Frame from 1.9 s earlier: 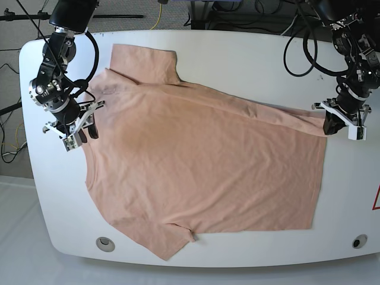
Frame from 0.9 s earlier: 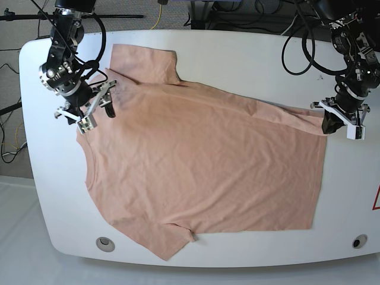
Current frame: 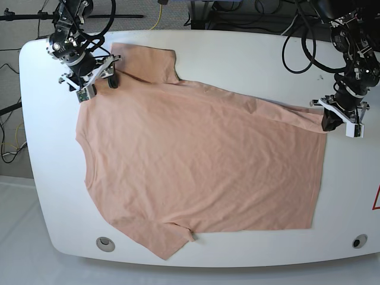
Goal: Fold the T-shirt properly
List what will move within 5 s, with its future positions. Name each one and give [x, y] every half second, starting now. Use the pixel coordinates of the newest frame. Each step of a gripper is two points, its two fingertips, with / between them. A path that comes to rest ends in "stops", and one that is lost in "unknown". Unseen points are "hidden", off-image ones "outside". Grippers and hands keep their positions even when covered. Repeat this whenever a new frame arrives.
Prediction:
peach T-shirt: [190, 153] [190, 153] [190, 153] [190, 153] [190, 153] [190, 153] [190, 153] [190, 153] [194, 153] [198, 152] [198, 152]
robot's left gripper: [328, 130]/[327, 130] [328, 131]/[327, 131] [328, 132]/[327, 132] [328, 132]/[327, 132] [327, 132]/[326, 132] [328, 133]/[327, 133] [327, 130]/[327, 130] [326, 129]/[326, 129] [341, 134]/[340, 134] [343, 131]/[343, 131] [342, 128]/[342, 128]
robot's right gripper: [114, 89]/[99, 93] [100, 95]/[80, 98] [93, 93]/[74, 94] [107, 85]/[89, 84] [110, 85]/[95, 84] [109, 93]/[96, 92] [111, 93]/[108, 93] [105, 92]/[104, 92] [106, 106]/[105, 106] [103, 89]/[102, 89] [122, 58]/[104, 59]

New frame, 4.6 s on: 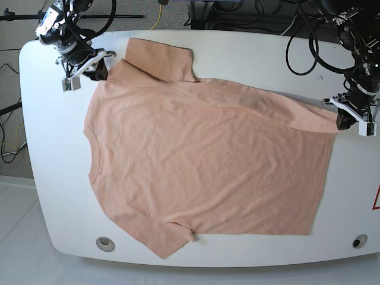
peach T-shirt: [198, 152] [198, 151] [198, 151] [198, 151] [198, 151] [197, 150] [197, 149] [197, 151] [199, 157] [202, 170] [201, 172]
robot's left gripper: [343, 129]/[342, 129] [342, 128]/[342, 128] [342, 128]/[342, 128] [343, 128]/[342, 128] [344, 127]/[343, 127] [344, 127]/[343, 127] [344, 127]/[343, 127] [344, 126]/[343, 126] [344, 127]/[343, 127] [339, 136]/[338, 136] [340, 142]/[339, 142]
robot's right gripper: [105, 79]/[101, 80] [124, 57]/[107, 57] [136, 63]/[122, 63] [155, 67]/[142, 68] [148, 63]/[147, 63] [141, 60]/[141, 60] [134, 60]/[133, 60] [134, 78]/[133, 78] [132, 102]/[132, 102] [128, 131]/[127, 131] [124, 140]/[123, 140]

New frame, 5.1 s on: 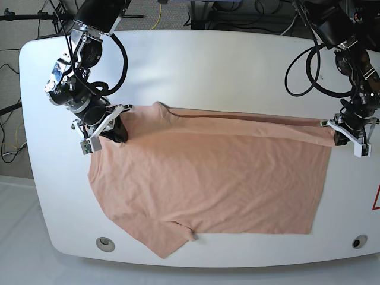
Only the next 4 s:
robot's left gripper: [340, 144]/[339, 144] [326, 147]/[326, 147] [325, 155]/[324, 155] [328, 158]/[328, 158] [329, 158]/[328, 158] [335, 160]/[324, 160] [350, 168]/[331, 170] [349, 164]/[330, 164] [345, 152]/[326, 152]
robot's right gripper: [124, 140]/[124, 140] [118, 149]/[118, 149] [116, 156]/[116, 156] [113, 153]/[112, 153] [113, 153]/[113, 153] [125, 150]/[101, 154] [122, 150]/[99, 154] [122, 150]/[98, 153] [123, 141]/[99, 145]

